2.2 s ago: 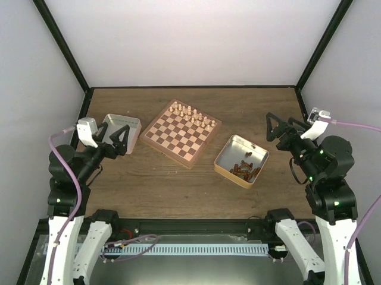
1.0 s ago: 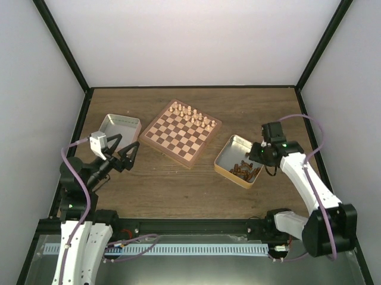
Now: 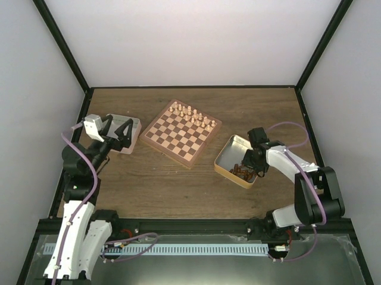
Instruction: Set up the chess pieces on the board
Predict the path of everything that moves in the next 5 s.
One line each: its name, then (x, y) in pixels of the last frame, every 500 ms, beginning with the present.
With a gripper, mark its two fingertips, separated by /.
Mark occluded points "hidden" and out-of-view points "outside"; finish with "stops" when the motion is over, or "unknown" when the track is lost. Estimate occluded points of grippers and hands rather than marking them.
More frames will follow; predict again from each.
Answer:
robot's right gripper: (250, 164)/(253, 166) (250, 160)/(252, 161) (216, 141)/(219, 141) (192, 150)/(194, 149) (190, 151)/(193, 151) (192, 152)/(194, 152) (189, 151)/(195, 150) (194, 137)/(203, 137) (244, 146)/(252, 150) (245, 150)/(252, 155) (245, 151)/(253, 157)

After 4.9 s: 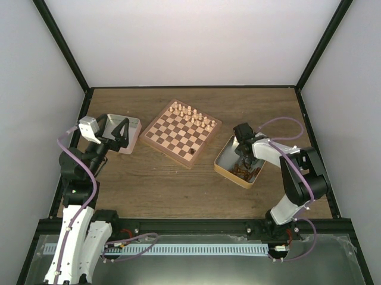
dark chess pawn: (251, 166) (251, 166) (250, 165) hidden (190, 134) (174, 138) (172, 140) (172, 141) hidden hidden hidden
robot's left gripper: (107, 114)/(128, 119) (107, 115)/(128, 119) (107, 115)/(128, 119) (121, 115)/(139, 123) (144, 122)/(150, 124) (172, 137)/(173, 134) (172, 139)/(172, 138) (172, 140)/(172, 139) (161, 132)/(162, 132) (151, 130)/(152, 129) (155, 129)/(156, 129)
robot's right gripper: (245, 151)/(253, 157) (247, 153)/(253, 157) (248, 155)/(251, 157) (227, 133)/(230, 134) (186, 136)/(187, 134) (171, 140)/(171, 137) (171, 143)/(171, 140) (172, 144)/(172, 141) (180, 148)/(188, 140) (211, 145)/(223, 144) (216, 141)/(230, 140)

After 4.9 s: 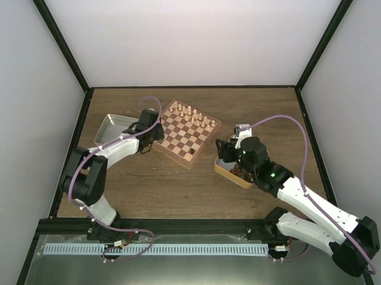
robot's left gripper: (155, 130)/(157, 129) (152, 128)/(153, 128) (151, 128)/(154, 128) (145, 125)/(156, 122) (129, 110)/(144, 105) (126, 106)/(144, 106) (129, 109)/(147, 109) stops
robot's right gripper: (216, 141)/(230, 140) (213, 143)/(227, 143) (213, 144)/(227, 143) (213, 143)/(228, 143) (227, 144)/(241, 147) (237, 161)/(247, 164) (241, 164)/(252, 168) (232, 142)/(250, 145) (238, 140)/(254, 140) (240, 133)/(255, 133) (245, 135)/(257, 136)

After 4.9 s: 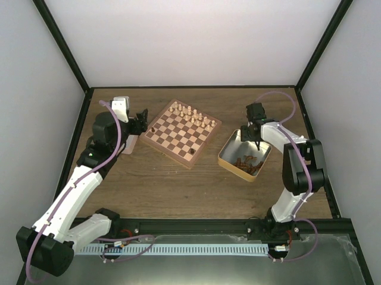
dark brown chess piece: (249, 159) (244, 156) (237, 152) (232, 150) (232, 150) (233, 150) (233, 149) (236, 142) stops
robot's right gripper: (245, 135)/(257, 135) (250, 135)/(258, 136) (257, 149)/(260, 150) (257, 160)/(264, 166) (249, 133)/(268, 139) (242, 135)/(258, 136) (250, 138)/(260, 139) (258, 148)/(263, 150) (257, 153)/(266, 159) (240, 143)/(248, 146) (240, 149)/(246, 151)

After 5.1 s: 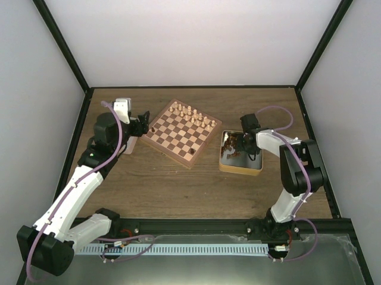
dark brown chess piece: (236, 142) hidden hidden hidden (187, 142) (187, 141) (186, 138) (184, 132) (182, 125) hidden hidden
robot's left gripper: (130, 111)/(148, 112) (131, 111)/(149, 112) (144, 114)/(160, 116) (176, 132)/(183, 130) (184, 139)/(186, 137) (186, 139)/(187, 139) (184, 131)/(185, 130) (181, 120)/(181, 119) (180, 120)/(180, 119) (170, 122)/(174, 118) (127, 110)/(144, 108)
robot's right gripper: (241, 148)/(246, 149) (242, 147)/(245, 147) (238, 138)/(242, 138) (202, 143)/(204, 142) (187, 146)/(189, 144) (186, 147)/(188, 145) (185, 140)/(191, 139) (184, 126)/(184, 128) (184, 125)/(184, 126) (183, 127)/(183, 128) (187, 141)/(188, 140)

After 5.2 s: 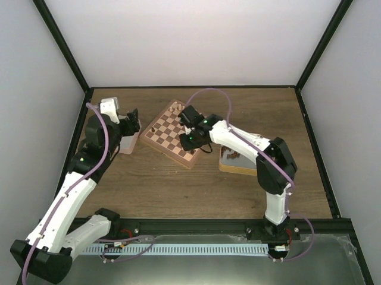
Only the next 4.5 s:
robot's left gripper: (117, 112)/(136, 110) (103, 118)/(123, 114) (103, 119)/(124, 114) (105, 119)/(125, 114) (107, 118)/(127, 114) (111, 117)/(131, 114) (113, 117)/(132, 114) (113, 117)/(133, 115) (121, 118)/(139, 116) (121, 118)/(140, 116)
robot's right gripper: (186, 146)/(187, 146) (182, 152)/(183, 152) (183, 152)/(184, 151) (181, 154)/(186, 151) (186, 138)/(196, 135) (243, 145)/(249, 147) (242, 146)/(246, 147) (242, 144)/(246, 145) (240, 143)/(246, 144) (240, 140)/(242, 140)

